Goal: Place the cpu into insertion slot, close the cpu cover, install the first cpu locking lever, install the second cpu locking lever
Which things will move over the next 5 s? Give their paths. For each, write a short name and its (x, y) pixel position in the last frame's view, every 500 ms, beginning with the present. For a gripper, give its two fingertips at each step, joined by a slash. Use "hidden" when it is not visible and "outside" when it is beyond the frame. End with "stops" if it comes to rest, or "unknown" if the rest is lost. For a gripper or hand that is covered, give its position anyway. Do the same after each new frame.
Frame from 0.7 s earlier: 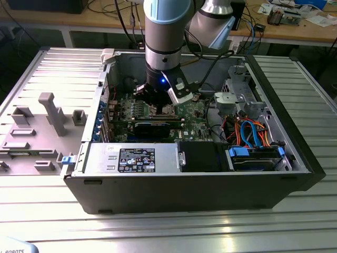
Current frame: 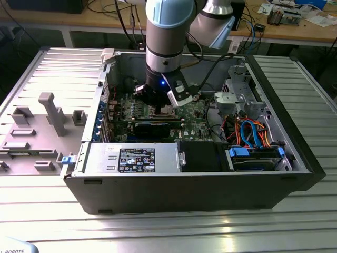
gripper: (158, 111)/(158, 111) (157, 113)/(157, 113) (155, 113)/(154, 113) (154, 113)/(154, 113) (154, 113)/(153, 113) (153, 114)/(153, 114) (151, 115)/(151, 115) (150, 116)/(150, 116) stops

